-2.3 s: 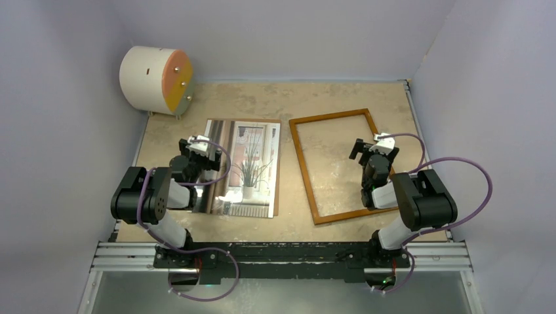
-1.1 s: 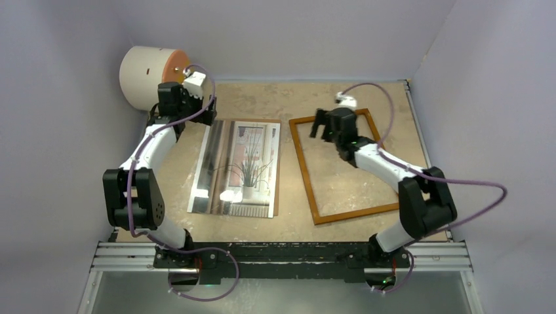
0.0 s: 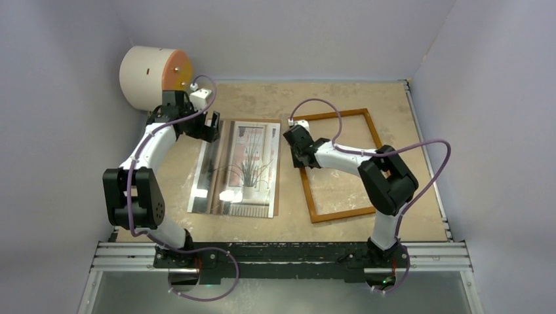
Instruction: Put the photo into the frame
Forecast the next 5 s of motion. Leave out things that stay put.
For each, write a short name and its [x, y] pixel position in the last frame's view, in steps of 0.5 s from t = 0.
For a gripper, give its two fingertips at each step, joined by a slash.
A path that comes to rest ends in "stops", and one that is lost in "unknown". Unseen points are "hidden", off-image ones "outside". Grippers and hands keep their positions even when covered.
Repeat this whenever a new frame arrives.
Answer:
wooden picture frame: [339, 164] [311, 131] [301, 133] [292, 134] [310, 133] [326, 133] [334, 133] [337, 134] [340, 135] [333, 139] [319, 144]
robot's left gripper: [199, 129]/[219, 136] [203, 131]/[223, 139] [209, 125]/[229, 134] [219, 120]/[238, 131] [226, 115]/[245, 127] [226, 115]/[245, 128] [226, 116]/[245, 128] [228, 118]/[247, 131] [230, 119]/[248, 132] [230, 124]/[248, 136] [229, 134]/[246, 147]
robot's right gripper: [299, 161]/[303, 160] [272, 121]/[276, 121] [264, 102]/[267, 104] [273, 103]/[274, 105] [305, 96]/[305, 99] [332, 94]/[337, 107] [346, 96]/[353, 109] [349, 98]/[357, 112] [350, 101]/[358, 113] [355, 123]/[360, 127] [349, 140]/[354, 143]

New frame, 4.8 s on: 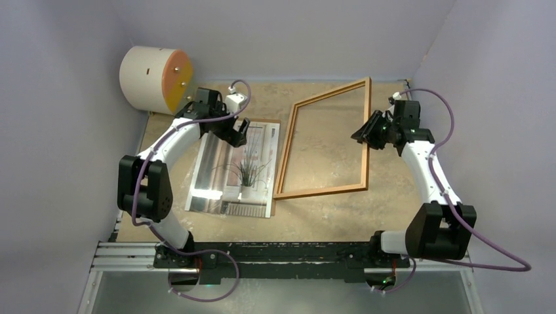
wooden picture frame: [325, 141] [313, 147] [312, 155] [315, 157] [320, 158] [324, 159] [327, 158] stops
plant photo: [235, 167] [228, 167] stops
clear plastic sheet: [234, 167] [227, 167] stops
brown backing board: [238, 167] [230, 166] stops
robot's left gripper: [228, 129]/[246, 142] [235, 144]/[251, 159] [247, 147]/[260, 166] [254, 147]/[266, 167] [267, 155]/[276, 177] [214, 116]/[233, 132] [155, 148]/[178, 160] [164, 151]/[185, 164] [177, 149]/[196, 163] [144, 133]/[168, 144] [156, 145]/[178, 155]
robot's right gripper: [352, 136]/[357, 140] [343, 152]/[349, 154] [348, 163]/[355, 166] [346, 161]/[363, 168] [347, 145]/[368, 155] [286, 137]/[306, 142] [251, 155]/[269, 157] [264, 145]/[280, 148] [258, 133]/[273, 139] stops

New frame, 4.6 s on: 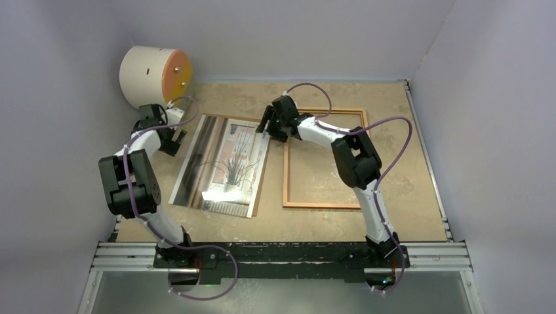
clear plastic sheet: [222, 166] [226, 165] [229, 165] [230, 163] [229, 161] [240, 158] [297, 146] [294, 157] stops
robot's left gripper: [148, 140]/[171, 150] [160, 145]/[182, 155] [170, 148]/[190, 159] [170, 146]/[190, 159] [170, 146]/[190, 159] [167, 146]/[187, 160] [193, 126]/[211, 144] [218, 129]/[232, 149] [220, 129]/[234, 148] [225, 129]/[238, 148] [225, 129]/[238, 149]
robot's right gripper: [258, 132]/[272, 138] [261, 132]/[274, 139] [263, 133]/[275, 141] [261, 126]/[272, 133] [255, 122]/[264, 128] [257, 131]/[257, 131] [331, 116]/[331, 116] [331, 137]/[350, 147] [327, 165]/[344, 178] [313, 160]/[324, 174] [311, 155]/[312, 157]

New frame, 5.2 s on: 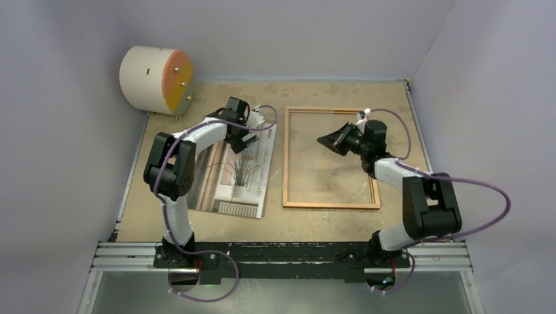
wooden picture frame: [329, 157] [329, 157] [329, 157] [329, 157] [329, 157] [321, 158] [311, 158] [305, 160] [303, 162] [299, 164] [299, 164]
plant photo: [229, 167] [229, 167] [227, 166] [219, 166] [212, 166] stops
clear plastic sheet: [290, 154] [312, 151] [326, 149] [327, 150] [327, 150] [320, 152] [310, 153] [305, 155] [303, 155] [299, 156] [298, 156]
brown backing board: [229, 165] [229, 165] [227, 165] [220, 164] [213, 164] stops
robot's left gripper: [225, 128]/[238, 148] [252, 127]/[265, 146] [262, 138]/[275, 156] [241, 132]/[254, 151] [277, 121]/[293, 136] [273, 135]/[287, 149] [259, 137]/[268, 151] [262, 135]/[268, 144] [262, 134]/[267, 142] [263, 134]/[267, 141] [235, 112]/[249, 125]
robot's right gripper: [319, 139]/[319, 139] [358, 113]/[358, 113] [356, 124]/[356, 124] [354, 124]/[354, 124] [356, 125]/[356, 125] [354, 126]/[354, 126] [333, 136]/[333, 136] [331, 140]/[331, 140] [329, 139]/[329, 139] [326, 138]/[326, 138] [322, 132]/[322, 132]

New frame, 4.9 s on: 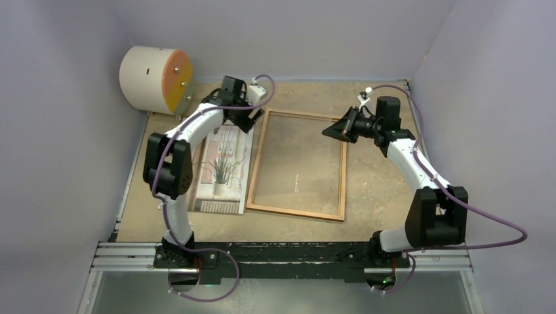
robot's left gripper: [237, 114]/[252, 127] [227, 135]/[241, 147] [232, 135]/[245, 148] [236, 136]/[249, 149] stops
robot's right gripper: [323, 132]/[323, 132] [323, 141]/[323, 141] [333, 146]/[333, 146] [333, 154]/[333, 154] [334, 158]/[334, 158] [330, 145]/[330, 145] [324, 140]/[324, 140] [322, 139]/[322, 139] [318, 140]/[318, 140] [320, 141]/[320, 141] [330, 143]/[330, 143]

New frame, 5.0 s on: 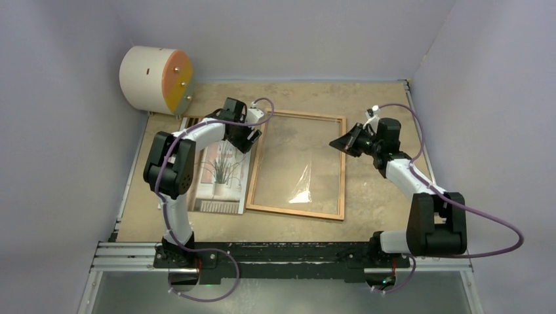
robot's right gripper: [330, 143]/[330, 143] [330, 151]/[330, 151] [331, 153]/[331, 153] [328, 144]/[328, 144] [321, 140]/[321, 140] [320, 137]/[320, 137] [318, 137]/[318, 137] [320, 137]/[320, 137] [320, 136]/[320, 136] [314, 132]/[314, 132] [315, 133]/[315, 133]

